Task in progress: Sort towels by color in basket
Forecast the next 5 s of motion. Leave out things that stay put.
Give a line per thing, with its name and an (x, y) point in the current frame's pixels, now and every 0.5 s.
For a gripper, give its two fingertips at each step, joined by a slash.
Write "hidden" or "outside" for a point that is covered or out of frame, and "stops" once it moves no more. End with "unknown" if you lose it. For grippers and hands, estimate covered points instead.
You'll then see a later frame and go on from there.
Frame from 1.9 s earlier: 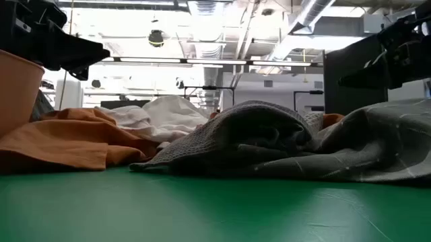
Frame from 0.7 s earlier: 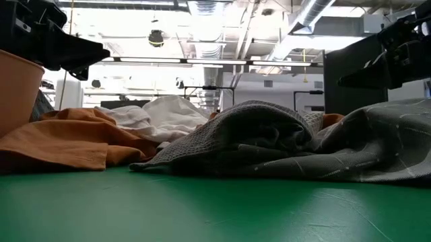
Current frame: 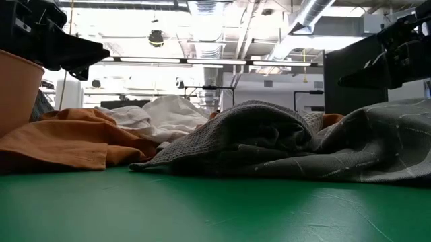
gray waffle towel: (239, 134) (239, 134) (239, 134) (239, 134) (239, 134) (239, 134) (240, 136) (255, 113) (248, 94) (246, 87) (232, 83)
gray checked towel: (343, 147) (343, 147) (343, 147) (343, 147) (343, 147) (343, 147) (343, 147) (331, 143) (311, 87) (327, 91) (301, 108)
robot's left gripper: (107, 64)/(102, 60) (108, 44)/(103, 37) (111, 42)/(107, 34) (113, 32)/(110, 26) (122, 17)/(121, 11) (128, 6)/(127, 1) (129, 8)/(129, 2) (127, 7)/(126, 1) (126, 9)/(126, 3) (135, 0)/outside (180, 19)/(178, 6)
robot's right gripper: (340, 83)/(337, 85) (337, 54)/(335, 62) (339, 34)/(335, 45) (317, 28)/(313, 40) (278, 53)/(276, 59) (267, 84)/(257, 86) (272, 146)/(258, 135) (268, 104)/(266, 103) outside outside (229, 7)/(230, 9)

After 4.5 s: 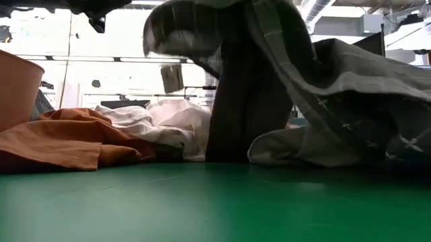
gray waffle towel: (246, 87) (232, 83) (218, 79) (212, 78) (216, 78) (233, 74) (251, 70) (263, 63) (272, 57) (286, 51) (325, 47)
gray checked towel: (327, 91) (301, 108) (276, 125) (266, 132) (266, 132) (266, 133) stops
white towel: (166, 128) (166, 128) (166, 128) (166, 128) (167, 128) (171, 123) (176, 119) (179, 117) (177, 125) (176, 131) (176, 132)
robot's left gripper: (135, 0)/outside (180, 19)/(178, 6) (184, 15)/outside (164, 8)/outside (168, 16)/(162, 2) (167, 16)/(162, 3) (163, 16)/(157, 3) (157, 12)/outside (156, 17)/(151, 4) (156, 18)/(151, 5) (157, 19)/(152, 8)
robot's right gripper: outside (229, 7)/(230, 9) outside/(234, 2) (219, 9)/(223, 15) (182, 44)/(192, 46) (203, 16)/(203, 16) outside outside outside outside outside

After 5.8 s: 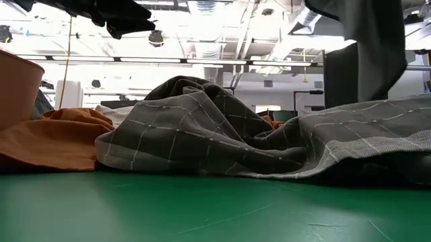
gray waffle towel: (369, 42) (362, 46) (348, 51) (322, 54) (317, 57) (305, 63) (329, 62) (352, 59) (347, 61) (336, 65) (331, 67)
robot's left gripper: (156, 25)/(152, 15) (155, 29)/(151, 20) (155, 30)/(151, 23) (154, 32)/(151, 24) (153, 34)/(150, 26) (152, 38)/(149, 30) (151, 39)/(148, 31) (151, 39)/(148, 31) (151, 40)/(148, 31) (152, 37)/(150, 27) (152, 37)/(150, 27)

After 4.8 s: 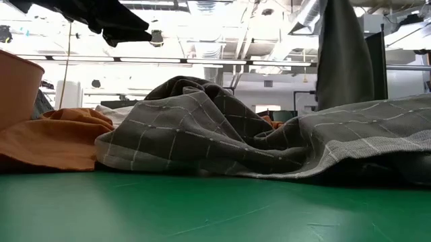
gray waffle towel: (343, 65) (311, 70) (300, 75) (317, 77) (325, 83) (332, 91) (337, 95) (324, 92) (320, 93) (327, 98) (326, 98)
robot's left gripper: (153, 36)/(150, 27) (152, 38)/(149, 28) (151, 41)/(148, 32) (150, 42)/(148, 32) (150, 43)/(147, 34) (148, 47)/(145, 38) stops
robot's right gripper: outside outside outside (329, 7)/(329, 7) (347, 16)/(347, 15) (340, 32)/(340, 31) (320, 62)/(320, 62) (292, 50)/(292, 50) (310, 41)/(311, 41) (315, 69)/(315, 69) (293, 69)/(293, 69)

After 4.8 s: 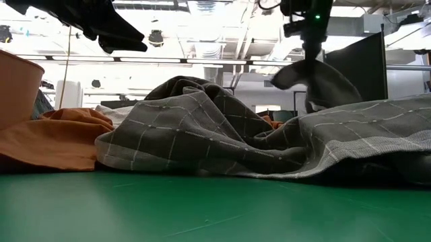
gray waffle towel: (325, 98) (329, 97) (333, 95) (319, 101) (299, 106) (282, 104) (298, 111) (314, 114) (324, 115) stops
robot's right gripper: (303, 71)/(304, 71) (318, 59)/(319, 59) (344, 48)/(344, 48) (329, 76)/(329, 75) (272, 86)/(272, 85) (258, 89)/(259, 89) (302, 93)/(303, 93) (327, 97)/(328, 96) (362, 111)/(362, 111) (350, 117)/(351, 116) (342, 106)/(344, 103)

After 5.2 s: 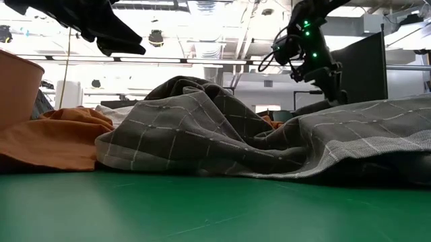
gray checked towel: (266, 136) (266, 136) (266, 136) (266, 136) (266, 136) (266, 136) (266, 136) (266, 136) (274, 123) (288, 103) (302, 82)
robot's left gripper: (146, 50)/(143, 41) (145, 53)/(142, 44) (145, 53)/(142, 44) (145, 52)/(143, 44) (145, 53)/(143, 44) (145, 54)/(143, 46) (140, 59)/(137, 52) (141, 58)/(138, 50) (146, 48)/(143, 39) (148, 43)/(146, 34) (148, 44)/(146, 34)
robot's right gripper: (335, 103)/(338, 99) (315, 95)/(320, 91) (331, 135)/(338, 131) (324, 113)/(332, 109) (314, 137)/(324, 134) (304, 102)/(314, 100) (256, 78)/(265, 79) (205, 49)/(207, 57) (183, 106)/(188, 105) (190, 88)/(190, 88) outside

